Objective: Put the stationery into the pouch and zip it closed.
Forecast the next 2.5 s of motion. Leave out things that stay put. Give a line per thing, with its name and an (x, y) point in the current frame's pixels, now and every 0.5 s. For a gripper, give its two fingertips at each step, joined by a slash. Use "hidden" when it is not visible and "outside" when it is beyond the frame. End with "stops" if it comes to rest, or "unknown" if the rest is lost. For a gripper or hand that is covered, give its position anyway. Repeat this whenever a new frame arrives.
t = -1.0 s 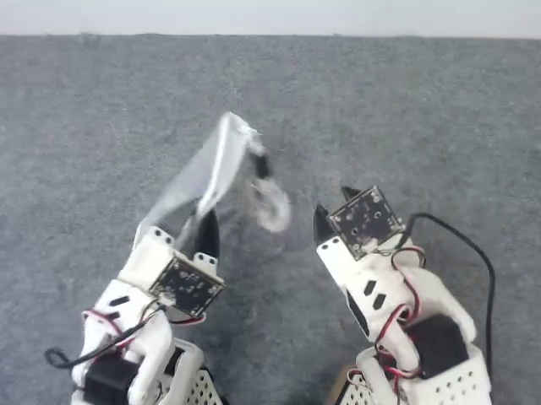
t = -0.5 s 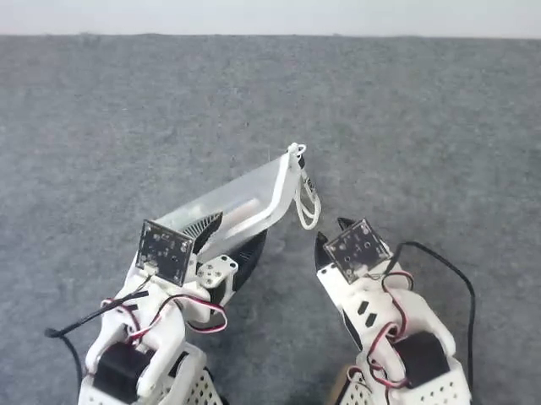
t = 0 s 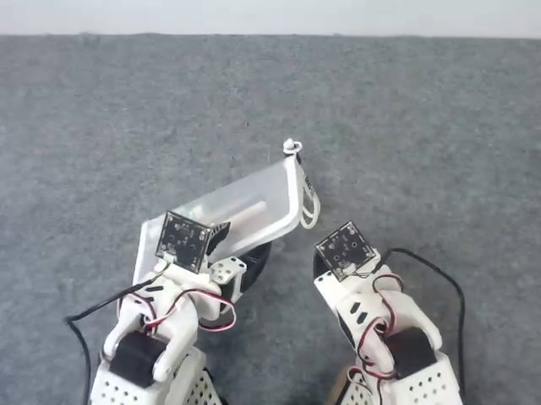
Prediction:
translucent white zip pouch: (221, 224) (232, 230) (242, 235) stops
left gripper: (231, 221)/(273, 235) (227, 221)/(278, 234) (220, 214)/(278, 225) (225, 200)/(231, 202) (228, 224)/(234, 224) (219, 248)/(225, 249)
right gripper: (316, 247)/(335, 237) (316, 248)/(336, 239) (316, 248)/(336, 240) (322, 267)/(341, 259) (332, 279)/(348, 277) (334, 283)/(349, 281)

